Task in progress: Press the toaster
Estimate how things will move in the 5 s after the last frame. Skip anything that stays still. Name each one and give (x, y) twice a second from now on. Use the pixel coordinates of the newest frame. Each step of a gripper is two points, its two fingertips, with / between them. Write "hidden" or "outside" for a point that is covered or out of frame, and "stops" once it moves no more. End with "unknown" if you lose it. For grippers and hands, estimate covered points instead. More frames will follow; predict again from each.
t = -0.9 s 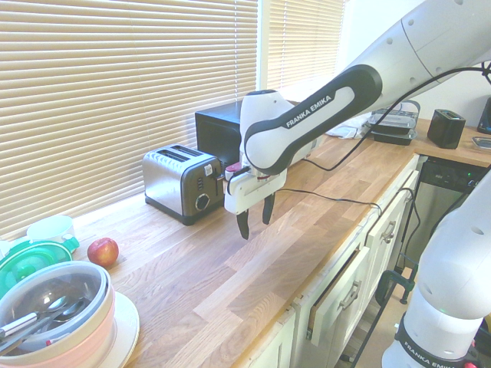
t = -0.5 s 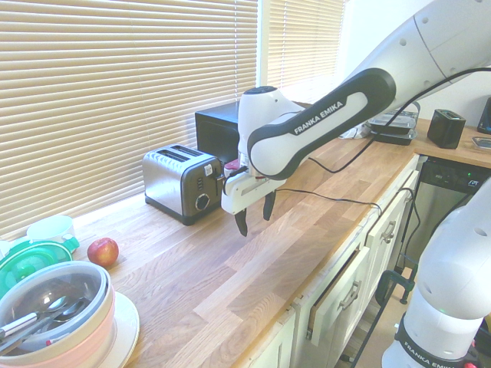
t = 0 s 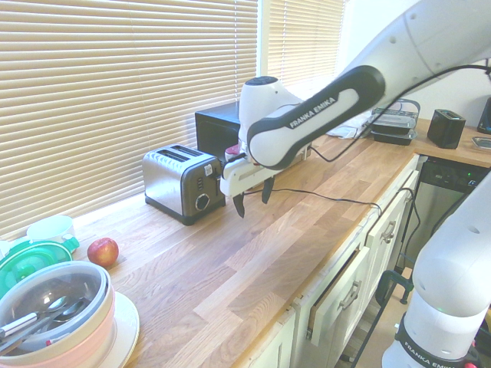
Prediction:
robot gripper: (242, 217)/(265, 203) (222, 182)/(243, 170) (213, 173)/(234, 162) (211, 170)/(232, 159) (211, 168)/(231, 158) (210, 160)/(226, 152) (210, 147)/(220, 142) (212, 155)/(217, 153) (216, 163)/(219, 162) (221, 168)/(224, 166) (225, 172)/(228, 171)

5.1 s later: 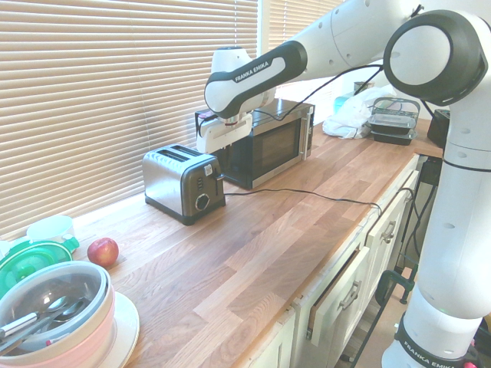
toaster lever: (220, 178) (220, 181) (220, 185) (220, 185) (220, 191) stops
robot gripper: (223, 173)/(226, 172) (218, 178)/(221, 177) (219, 184)/(222, 183) (217, 185)/(220, 183) (215, 190)/(218, 189) (215, 192)/(218, 190) (215, 189)/(219, 188) (229, 176)/(232, 175) (251, 195)/(254, 194) (273, 211)/(276, 211) (272, 213)/(275, 214)

